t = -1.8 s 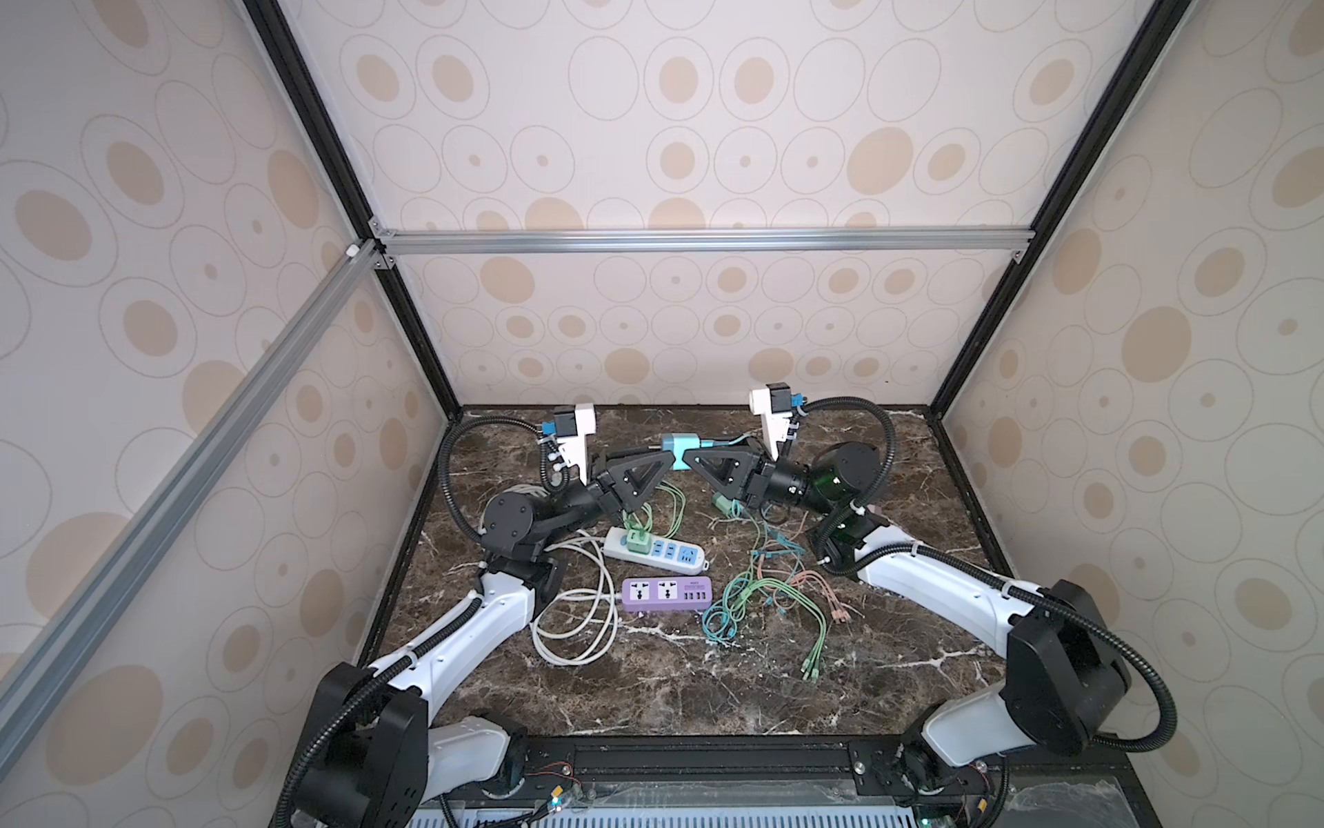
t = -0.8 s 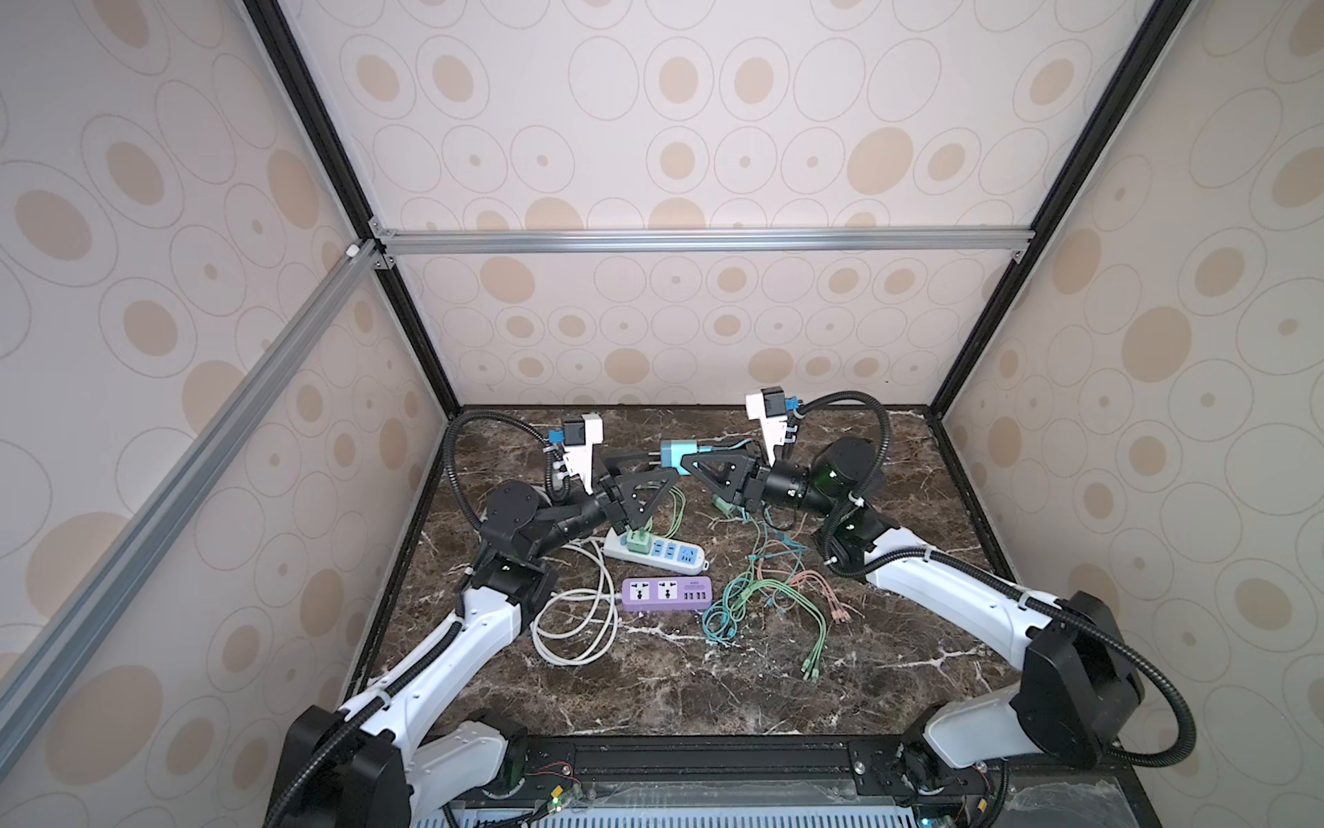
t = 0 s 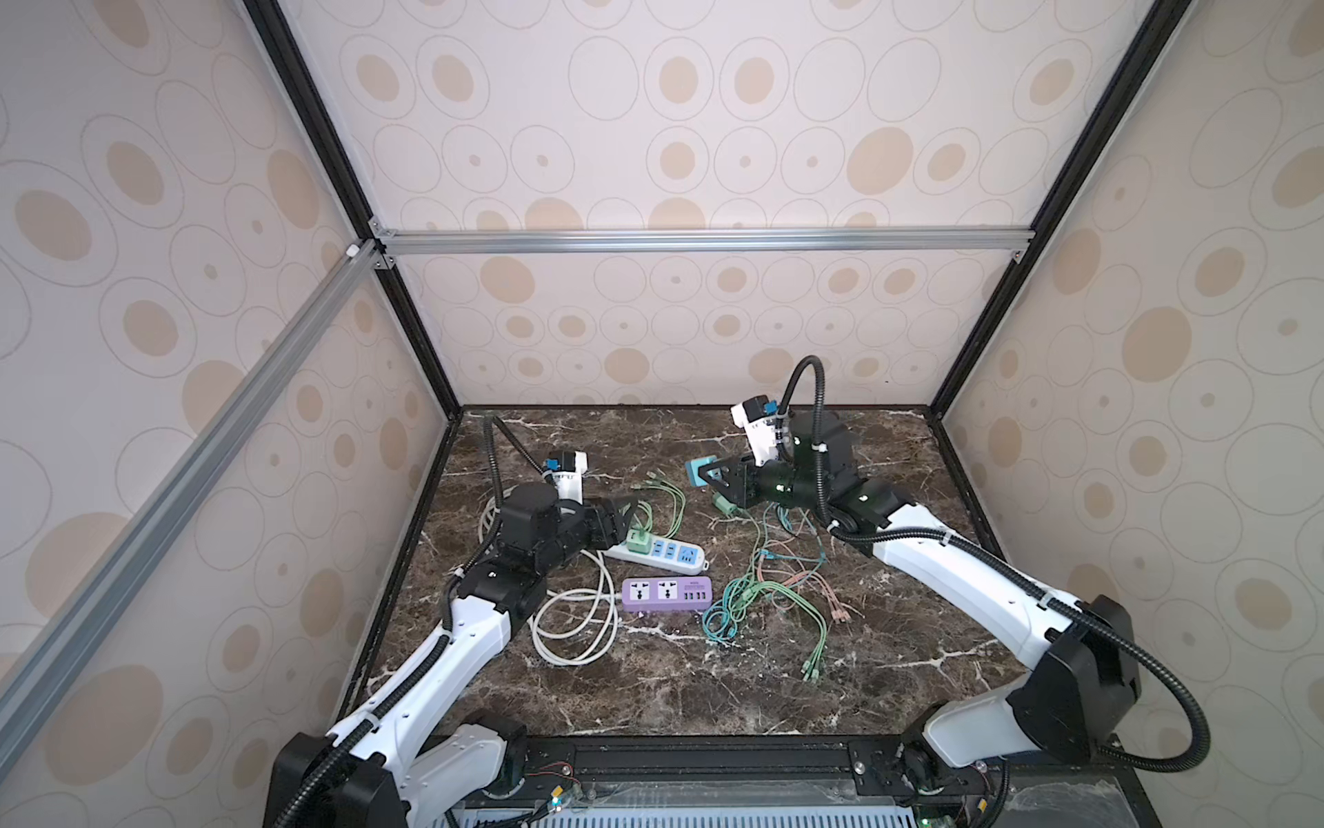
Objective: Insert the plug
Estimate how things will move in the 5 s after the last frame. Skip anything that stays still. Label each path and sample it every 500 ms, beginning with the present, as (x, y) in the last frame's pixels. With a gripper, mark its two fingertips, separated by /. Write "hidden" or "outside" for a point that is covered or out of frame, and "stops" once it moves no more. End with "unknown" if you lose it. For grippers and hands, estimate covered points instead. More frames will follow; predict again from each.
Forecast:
teal charging cable: (788, 526) (788, 544) (776, 559) (763, 565) (752, 570) (746, 575) (741, 580) stops
robot's left gripper: (603, 501)/(634, 500) (581, 529)/(610, 524) (583, 540)/(610, 535) (590, 546)/(614, 541) (597, 542)/(617, 539) stops
robot's right gripper: (700, 472)/(709, 469) (693, 488)/(705, 487) (686, 522)/(698, 523) (672, 529)/(685, 531) (668, 537)/(681, 540) stops

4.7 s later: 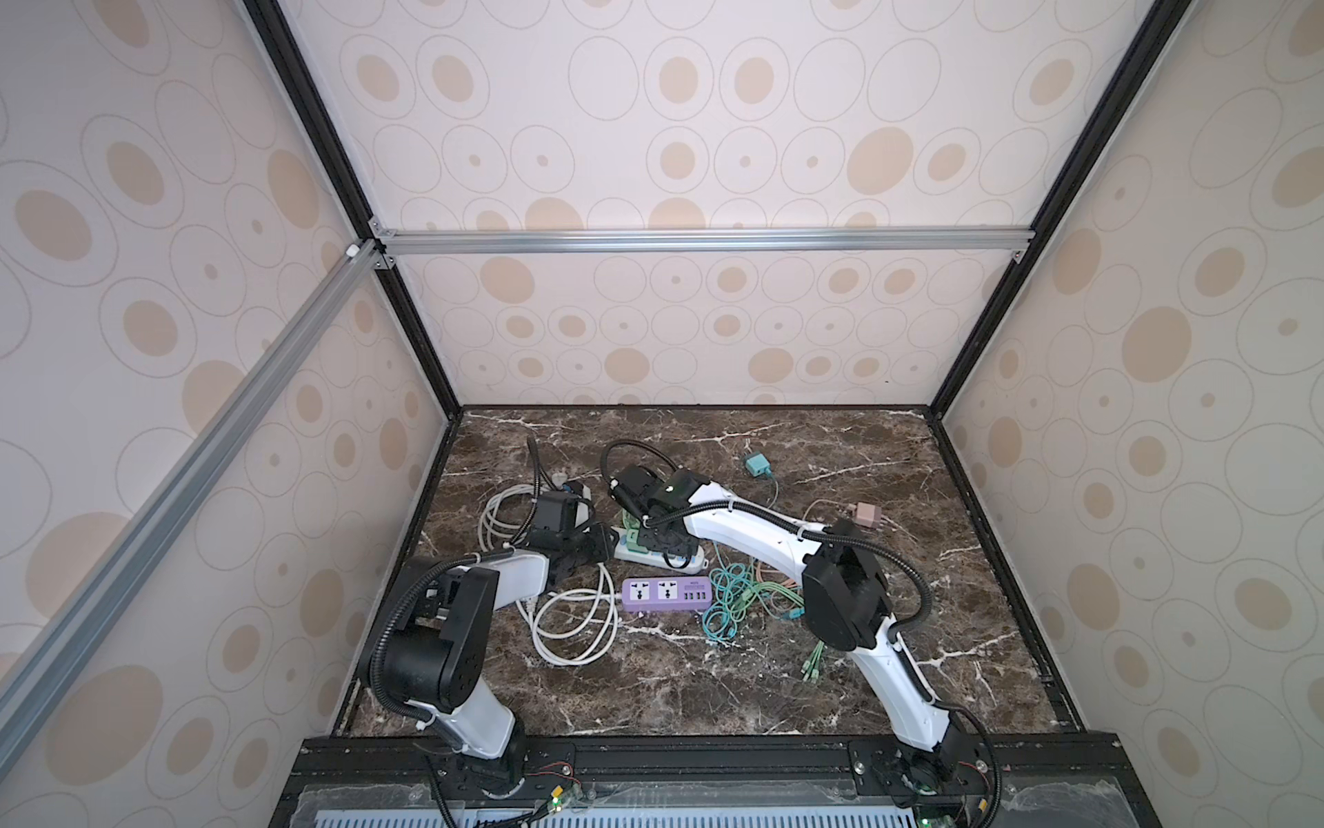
robot's left gripper: (599, 540)/(617, 536) (599, 539)/(617, 535) (597, 540)/(616, 537) (596, 534)/(615, 531) (594, 533)/(613, 529) (594, 534)/(613, 530) (594, 536)/(612, 532) (586, 523)/(614, 518) (573, 516)/(608, 512) stops
robot's right gripper: (661, 540)/(673, 543) (661, 541)/(673, 543) (661, 541)/(673, 542) (660, 541)/(672, 542) (656, 552)/(676, 554) (651, 562)/(676, 561) (646, 579)/(671, 570) (713, 603)/(736, 588) (798, 589)/(819, 592) (801, 595)/(823, 602) (804, 597)/(819, 603)

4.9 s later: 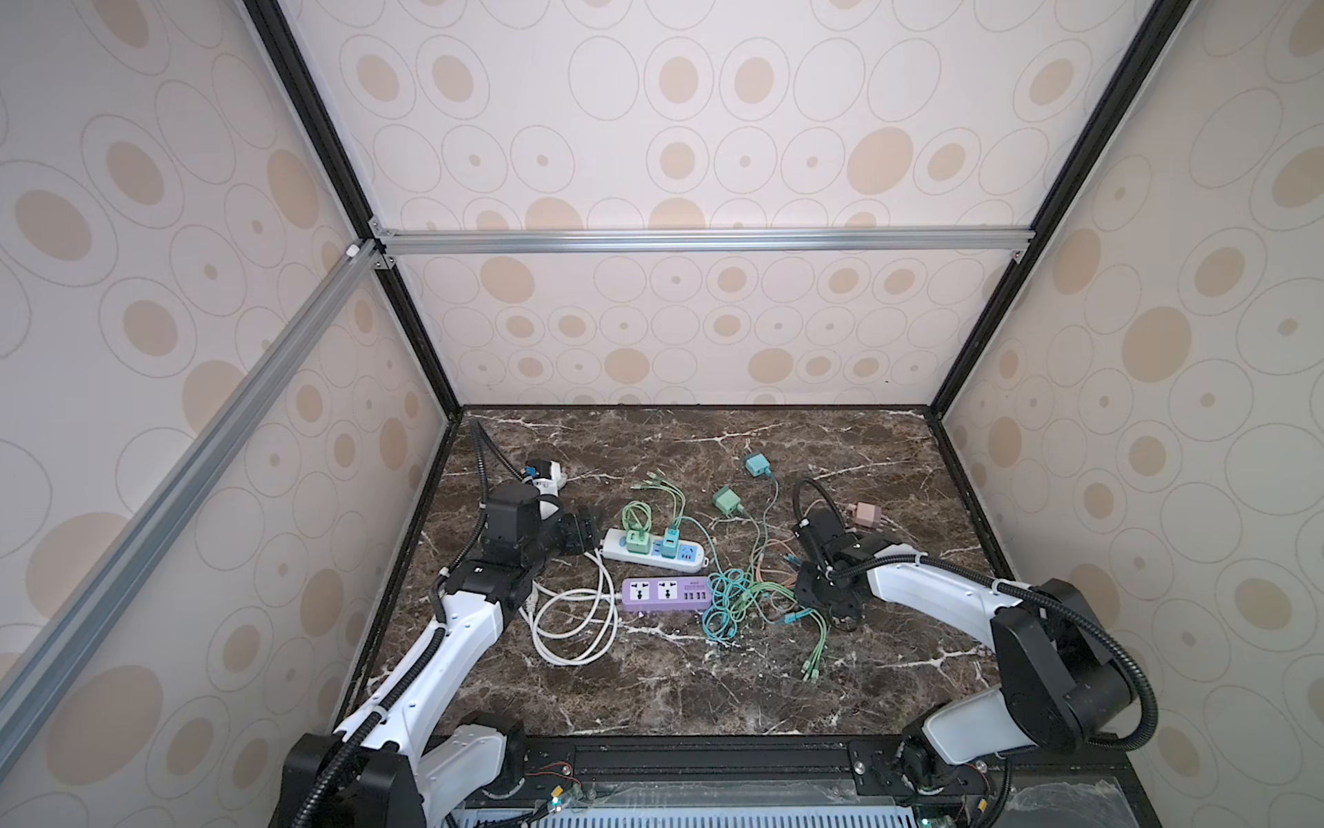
teal charging cable: (737, 582) (740, 582) (744, 578) (748, 561) (737, 530) (719, 485) (701, 457) (689, 477) (694, 488) stops
robot's right gripper: (803, 596)/(820, 602) (812, 594)/(815, 596) (815, 578)/(815, 578) (826, 526)/(826, 526) (784, 468)/(784, 468) (731, 398)/(731, 398) (716, 377)/(716, 377) (697, 420)/(697, 420) (699, 437)/(703, 437) (703, 453)/(717, 451) (739, 462)/(766, 454)

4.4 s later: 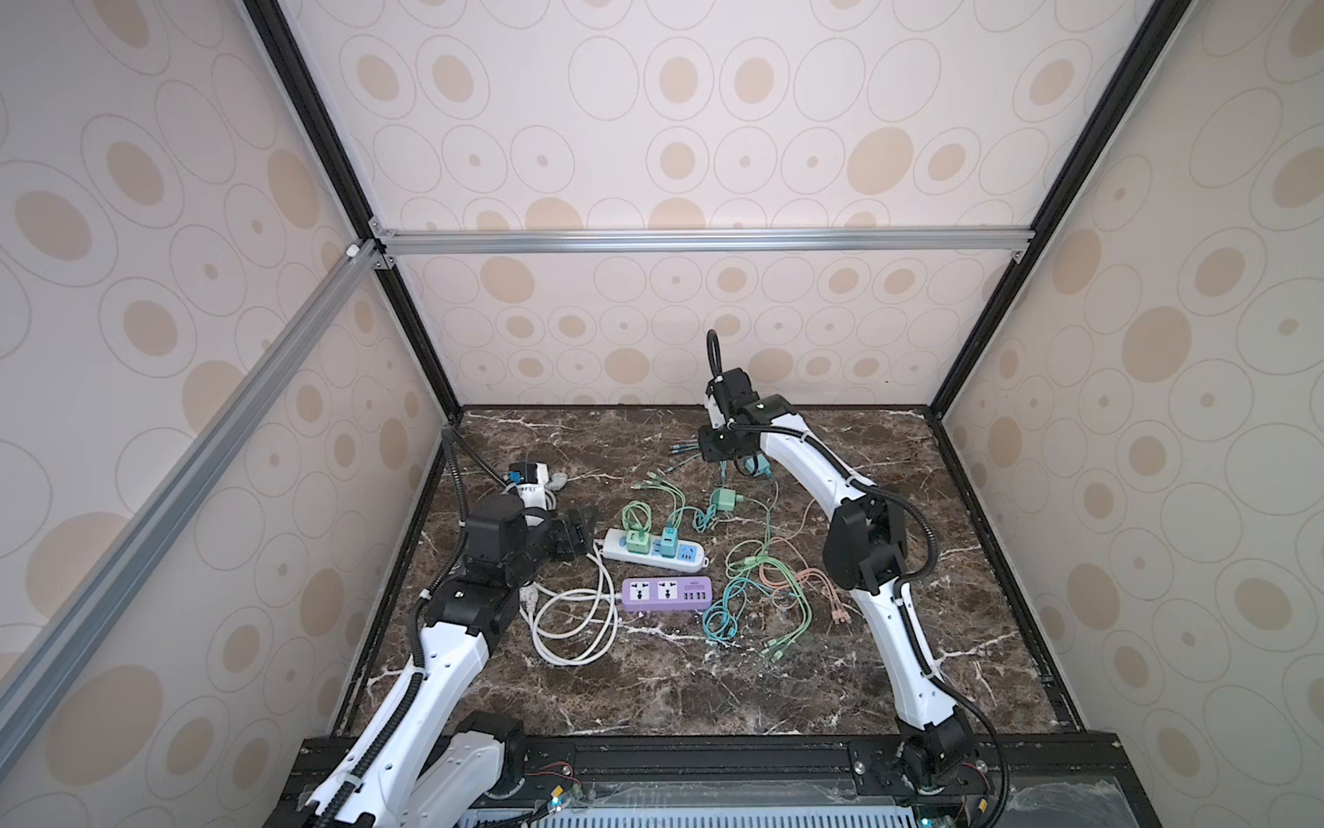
green charger plug: (722, 499) (722, 499) (722, 499) (722, 499) hidden hidden hidden hidden (749, 497) (731, 498) (707, 508)
green charging cable: (770, 584) (770, 584) (770, 584) (770, 584) (770, 584) (770, 584) (767, 596) (762, 610) (757, 613) stops
robot's left gripper: (557, 513)/(596, 510) (563, 516)/(601, 513) (569, 516)/(609, 515) (571, 515)/(610, 515) (570, 515)/(610, 516) (570, 515)/(610, 517) (570, 515)/(610, 518) (573, 512)/(612, 515) (599, 510)/(631, 514) (652, 523)/(675, 533) (678, 522)/(695, 531)
robot's right gripper: (701, 448)/(711, 447) (730, 454)/(755, 447) (752, 489)/(779, 481) (728, 501)/(751, 489) (721, 501)/(740, 484) (716, 502)/(732, 487) (714, 507)/(724, 496) (739, 532)/(750, 520) (751, 505)/(765, 492) (730, 517)/(741, 498) (709, 522)/(719, 500)

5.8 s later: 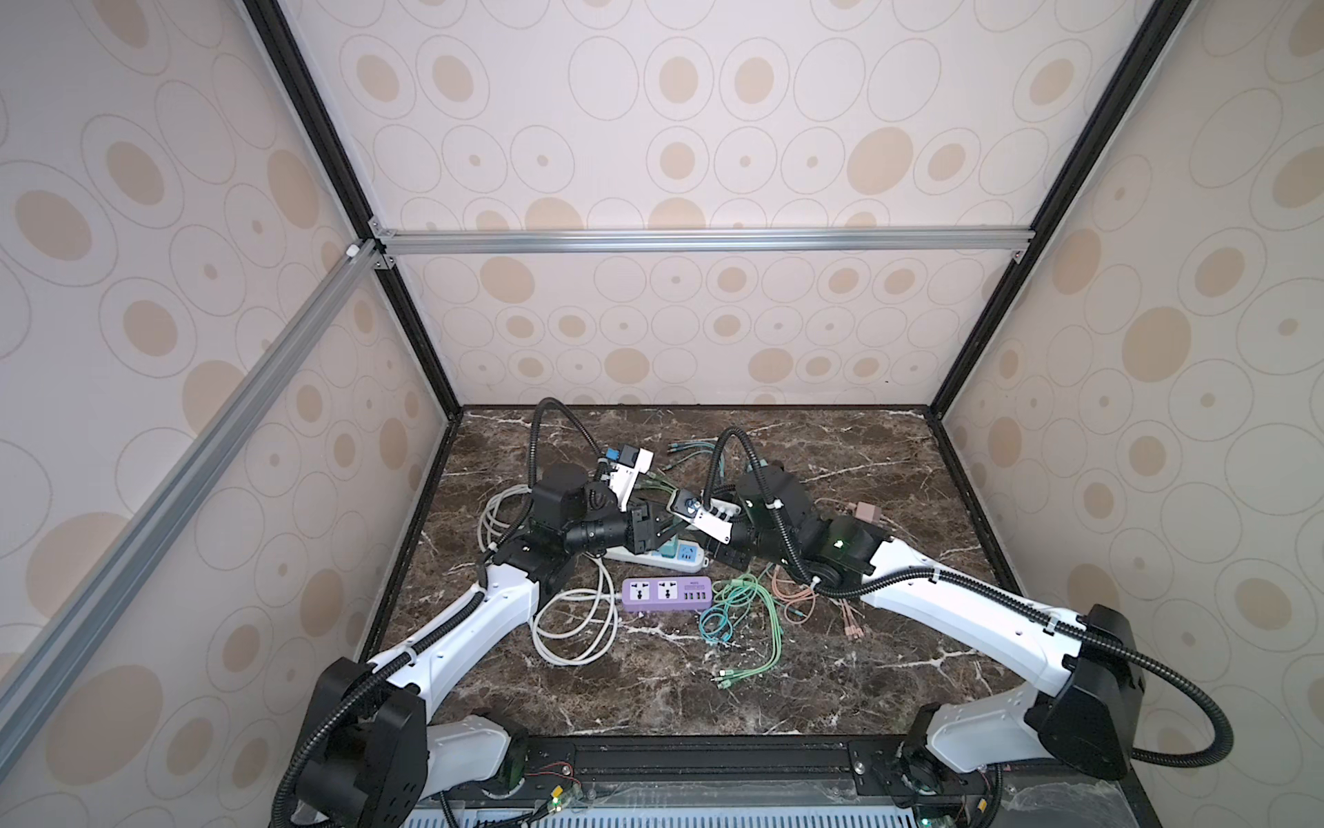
green charger plug: (693, 511) (694, 511) (699, 505) (700, 484) (701, 474) (697, 472) (690, 476) (684, 474) (678, 473) (679, 477) (700, 468)
green charging cable: (749, 617) (749, 617) (748, 614) (744, 602) (741, 587) (739, 580) (736, 566) (730, 556) (730, 555) (731, 554) (748, 545)
robot's left gripper: (685, 515)/(694, 519) (686, 513)/(693, 516) (685, 503)/(692, 505) (688, 480)/(694, 484) (689, 472)/(693, 479) (686, 471)/(688, 479) (681, 476)/(681, 484) (675, 475)/(675, 484) (671, 473)/(671, 482) (660, 476)/(669, 496) (621, 486)/(649, 496)
robot's right gripper: (690, 531)/(699, 508) (692, 529)/(703, 504) (722, 524)/(749, 492) (706, 553)/(722, 532) (707, 523)/(716, 505) (705, 509)/(706, 488) (702, 501)/(701, 484) (692, 495)/(691, 481) (685, 491)/(684, 482) (682, 494)/(684, 486) (711, 481)/(716, 475)

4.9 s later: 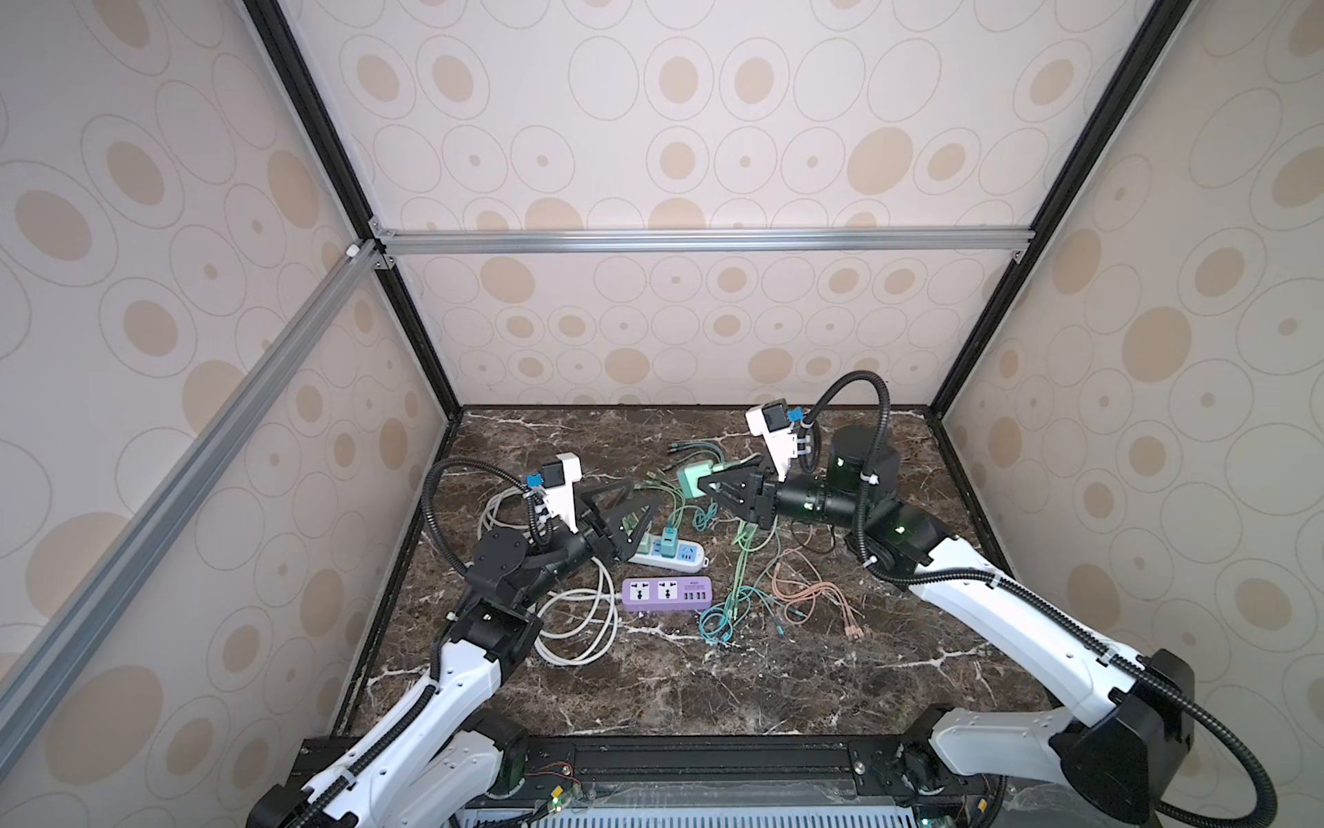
green charger plug: (695, 478) (722, 428) (714, 358) (722, 479) (719, 515) (710, 525) (701, 534) (694, 540) stops
green charging cable: (743, 553) (768, 513) (728, 418) (728, 479) (725, 492) (723, 489) stops
robot's left gripper: (632, 482)/(656, 498) (601, 504)/(634, 505) (587, 508)/(622, 508) (581, 521)/(617, 517) (579, 539)/(611, 529) (587, 548)/(611, 538) (599, 543)/(618, 536) stops
robot's right gripper: (701, 486)/(705, 480) (723, 429)/(730, 426) (710, 358)/(718, 353) (715, 500)/(722, 497) (714, 517)/(720, 510) (693, 545)/(697, 535) (690, 545)/(694, 535) stops

